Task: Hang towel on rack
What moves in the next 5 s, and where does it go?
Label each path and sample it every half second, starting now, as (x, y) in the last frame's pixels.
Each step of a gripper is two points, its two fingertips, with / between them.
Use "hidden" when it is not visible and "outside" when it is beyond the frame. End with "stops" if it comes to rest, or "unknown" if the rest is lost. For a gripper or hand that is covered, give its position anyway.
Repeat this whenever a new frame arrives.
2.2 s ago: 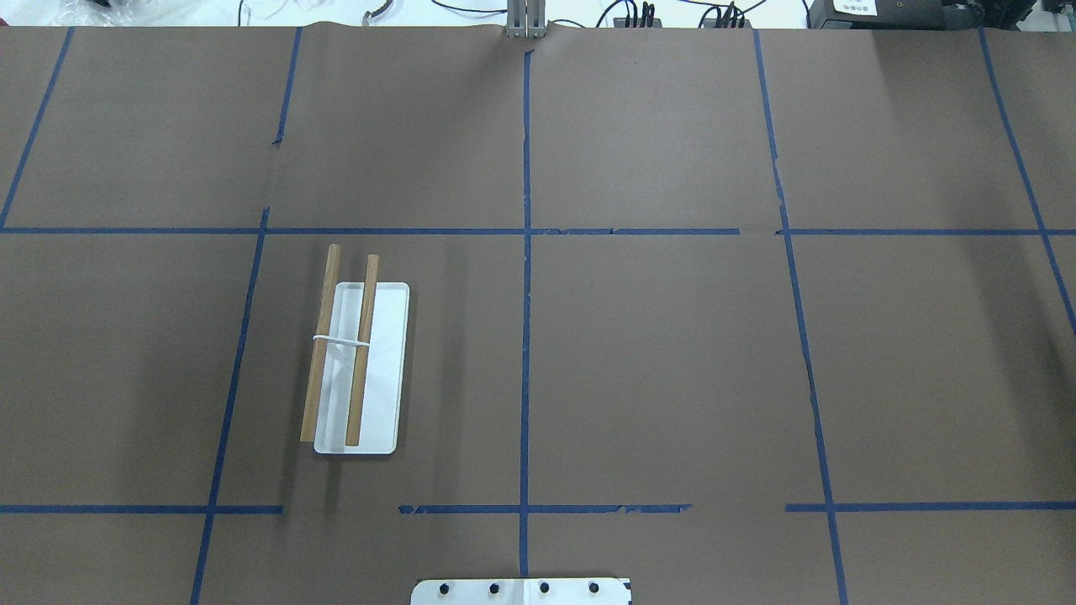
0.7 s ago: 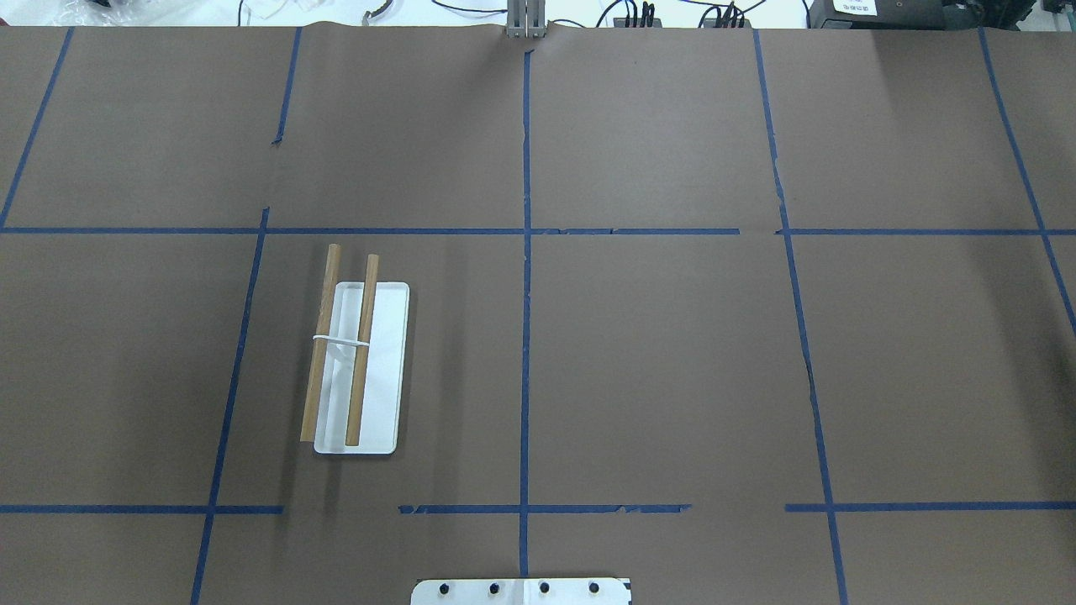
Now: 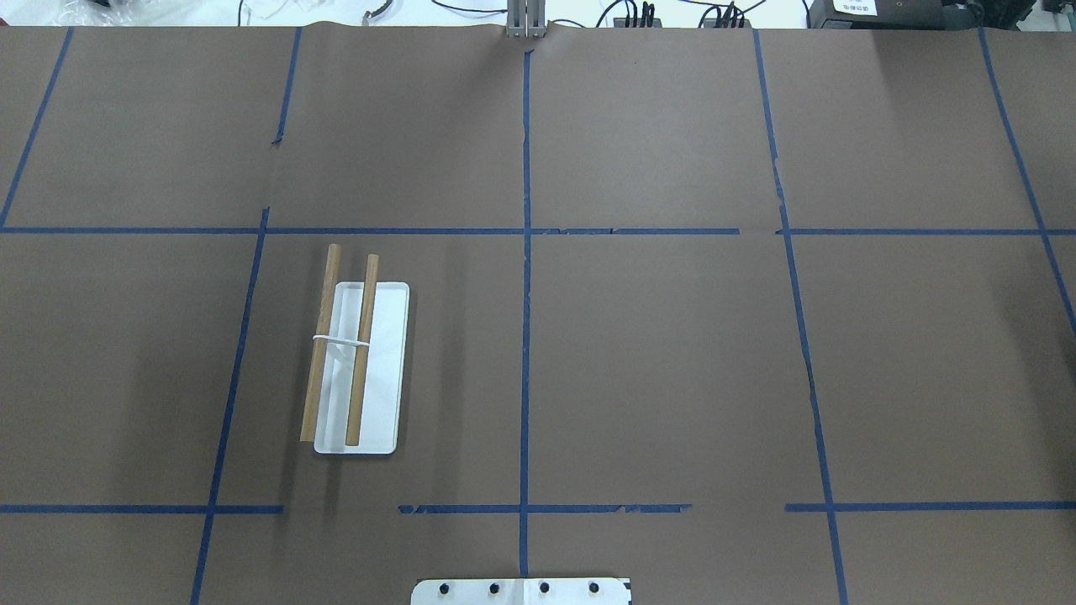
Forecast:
purple towel: hidden hidden hidden hidden hidden hidden hidden hidden (908, 287) (700, 269) (550, 292)
robot's left gripper: outside outside outside outside outside outside outside outside outside (50, 141)/(113, 117) (211, 172)/(265, 115)
robot's right gripper: outside outside outside outside outside outside outside outside (1073, 182)/(1074, 182) (739, 177)/(740, 178) (577, 203)/(578, 204)

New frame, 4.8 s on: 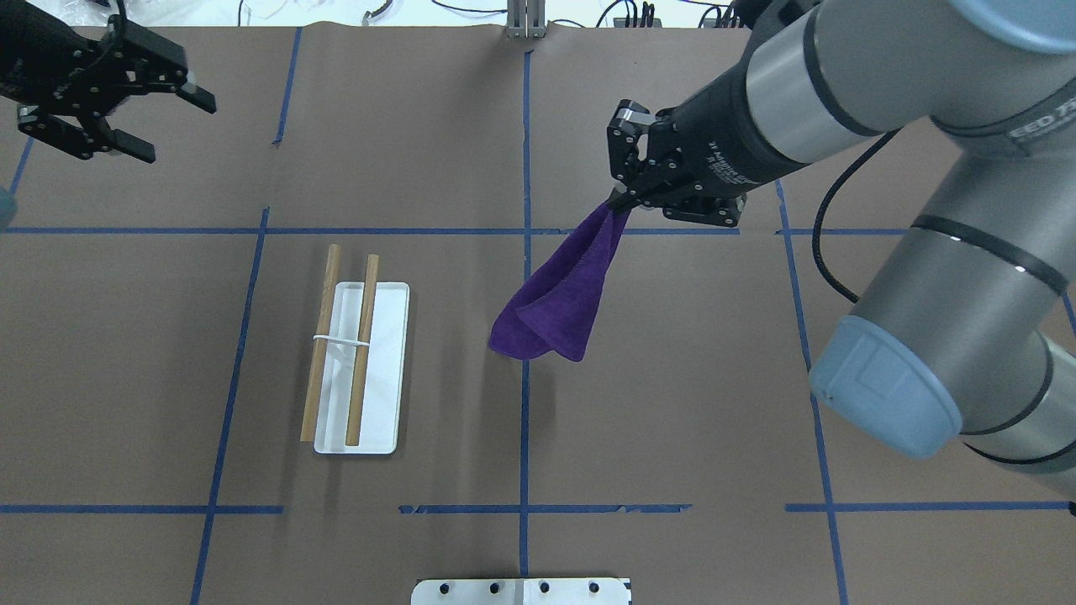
purple towel: (560, 296) (537, 287) (521, 280) (511, 274) (502, 271) (501, 272) (508, 275) (507, 277) (502, 275) (464, 287) (403, 311)
robot's left gripper: (150, 153)/(208, 109) (282, 202)/(331, 131) (360, 203)/(402, 122) (428, 223)/(466, 142) (451, 251)/(490, 169) (470, 259)/(508, 182) (494, 240)/(508, 212) (500, 228)/(501, 226) (498, 229)/(499, 227) (464, 258)/(465, 256) (356, 319)/(358, 318)
robot's right gripper: (620, 201)/(621, 202) (539, 204)/(540, 205) (504, 204)/(505, 205) (492, 195)/(493, 196) (491, 190)/(492, 191) (491, 190)/(492, 191) (491, 190)/(492, 191) (491, 191)/(492, 191) (476, 172)/(517, 206) (562, 142)/(635, 205) (624, 134)/(694, 189)

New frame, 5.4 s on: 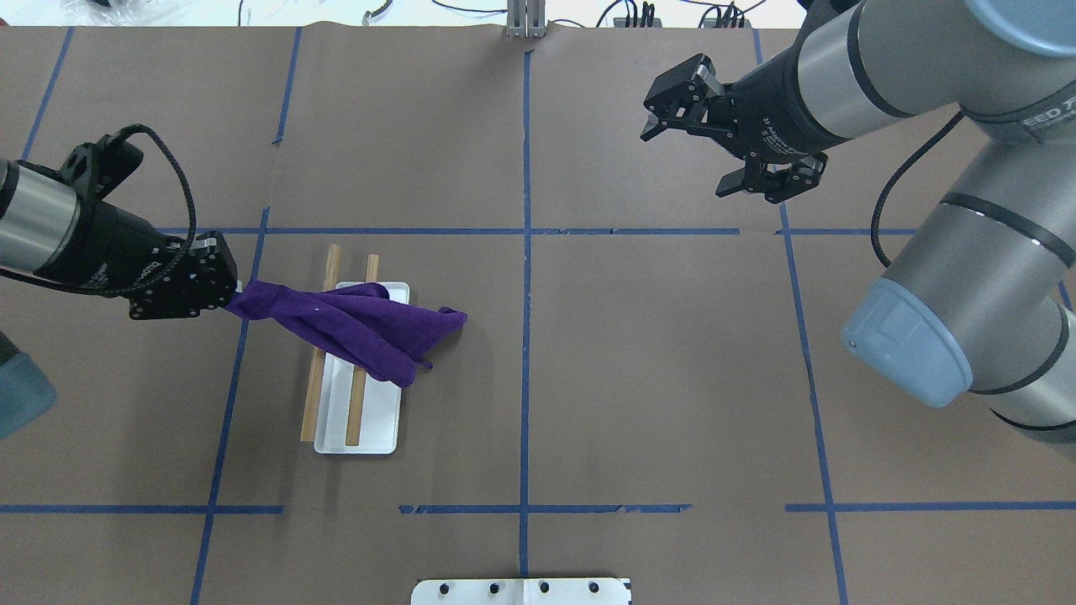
purple towel: (358, 328) (333, 321) (343, 322) (353, 322) stops
robot's left gripper: (261, 309)/(263, 308) (215, 314)/(216, 313) (198, 321)/(224, 306) (166, 306)/(220, 276) (79, 248)/(134, 233) outside outside outside outside outside outside
robot's right gripper: (648, 136)/(717, 186) (664, 143)/(733, 183) (672, 140)/(740, 178) (707, 138)/(776, 171) (849, 174)/(921, 185) (1048, 228)/outside outside outside outside outside outside

